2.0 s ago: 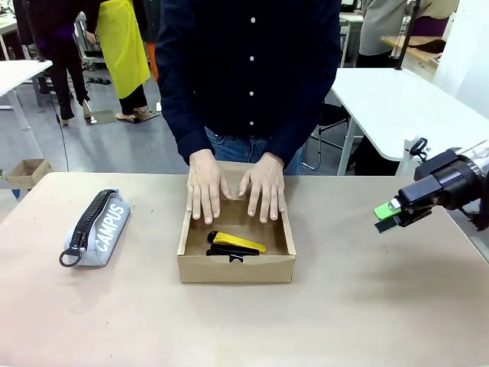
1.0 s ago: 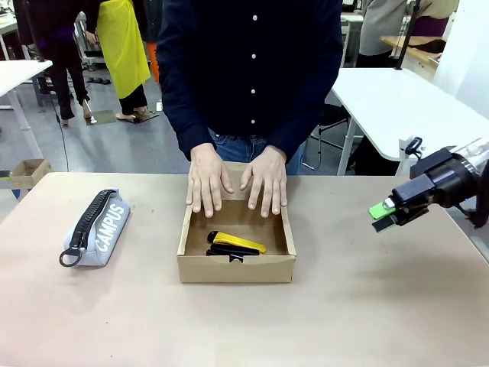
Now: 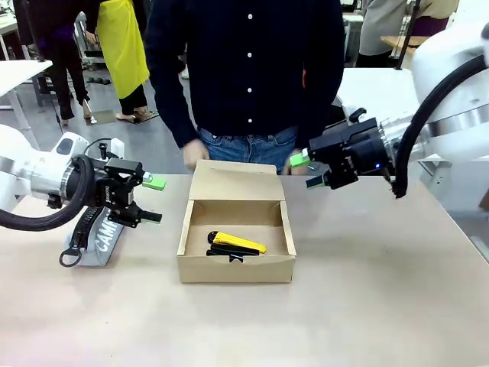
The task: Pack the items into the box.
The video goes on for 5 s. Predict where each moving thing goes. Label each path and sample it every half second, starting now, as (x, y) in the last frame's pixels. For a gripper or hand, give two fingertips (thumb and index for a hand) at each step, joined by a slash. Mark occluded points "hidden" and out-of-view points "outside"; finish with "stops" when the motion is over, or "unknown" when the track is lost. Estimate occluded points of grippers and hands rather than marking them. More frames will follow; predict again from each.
cardboard box: (237, 226) (237, 226) (237, 226) (238, 226) (237, 225) (237, 225) (237, 217) (238, 208) stops
hand on the right: (285, 172)/(291, 178) (280, 171)/(285, 178) (277, 170)/(280, 178) outside outside outside outside outside outside outside outside
robot's left gripper: (166, 189)/(163, 218) (167, 187)/(164, 217) (197, 164)/(189, 191) (202, 170)/(190, 195) (204, 167)/(193, 193) (210, 164)/(203, 191) (212, 159)/(208, 186) (209, 146)/(208, 175) (208, 150)/(208, 177) (208, 148)/(209, 176) (205, 159)/(207, 178)
robot's right gripper: (306, 186)/(292, 164) (305, 186)/(291, 163) (294, 197)/(279, 171) (283, 204)/(269, 177) (276, 205)/(263, 178) (273, 206)/(261, 178) (272, 196)/(262, 168) (274, 177)/(267, 151) (274, 176)/(269, 153) (275, 177)/(269, 153) (279, 172)/(271, 154)

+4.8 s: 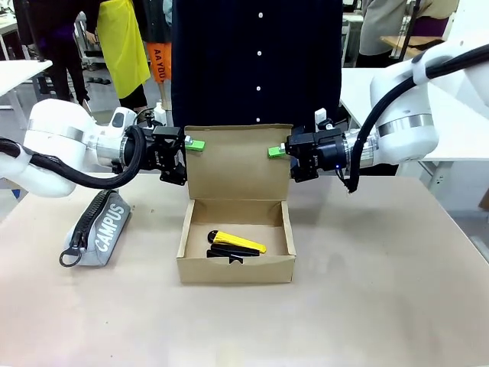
cardboard box: (238, 209) (238, 214) (239, 220) (240, 236) (240, 242) stops
robot's left gripper: (208, 151)/(208, 177) (202, 175)/(204, 183) (201, 176)/(204, 173) (192, 212)/(201, 200) (184, 221)/(197, 205) (150, 216)/(166, 198) (149, 199)/(164, 177) (195, 233)/(206, 208) (201, 243)/(211, 219) (193, 231)/(203, 207) (136, 206)/(150, 192)
robot's right gripper: (276, 175)/(269, 154) (282, 168)/(275, 159) (273, 178)/(273, 178) (277, 187)/(279, 193) (282, 202)/(288, 210) (312, 198)/(318, 204) (300, 187)/(303, 195) (264, 196)/(264, 213) (266, 209)/(265, 231) (272, 198)/(270, 218) (333, 191)/(329, 194)

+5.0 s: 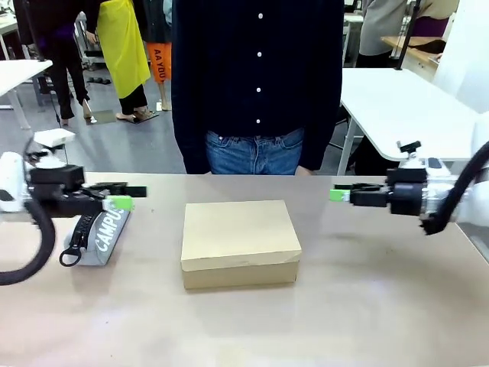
cardboard box: (241, 245) (241, 245) (241, 245) (241, 245) (241, 245) (248, 226) (251, 220) (249, 219) (249, 218) (249, 219) (249, 222)
hand on the left: outside outside outside (209, 158)/(204, 163) (181, 182)/(180, 203) (245, 155)/(241, 177) (175, 219)/(193, 257) (192, 183)/(200, 201) (206, 173)/(207, 184) (216, 175)/(213, 184) (216, 183)/(213, 191)
hand on the right: outside outside outside (288, 155)/(293, 161) (314, 182)/(306, 197) (307, 210)/(299, 239) (278, 156)/(264, 173) (300, 180)/(295, 200) (294, 180)/(294, 200) (285, 181)/(288, 199) (282, 184)/(290, 198)
robot's left gripper: (136, 206)/(150, 192) (56, 194)/(71, 198) (31, 195)/(45, 202) (36, 196)/(50, 203) stops
robot's right gripper: (333, 191)/(329, 194) (403, 206)/(404, 191) (424, 211)/(429, 193) stops

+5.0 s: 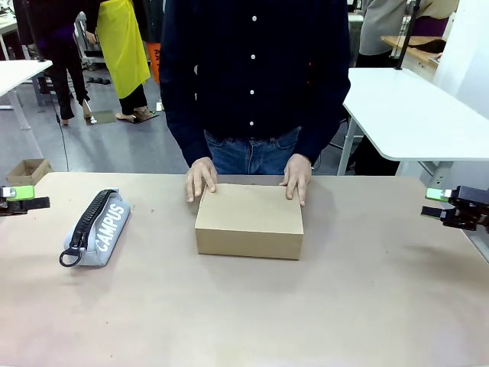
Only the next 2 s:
hand on the left: (216, 183)/(213, 191) (212, 144)/(208, 151) outside outside outside
hand on the right: (282, 184)/(290, 198) (289, 157)/(289, 165) (283, 177)/(289, 184) stops

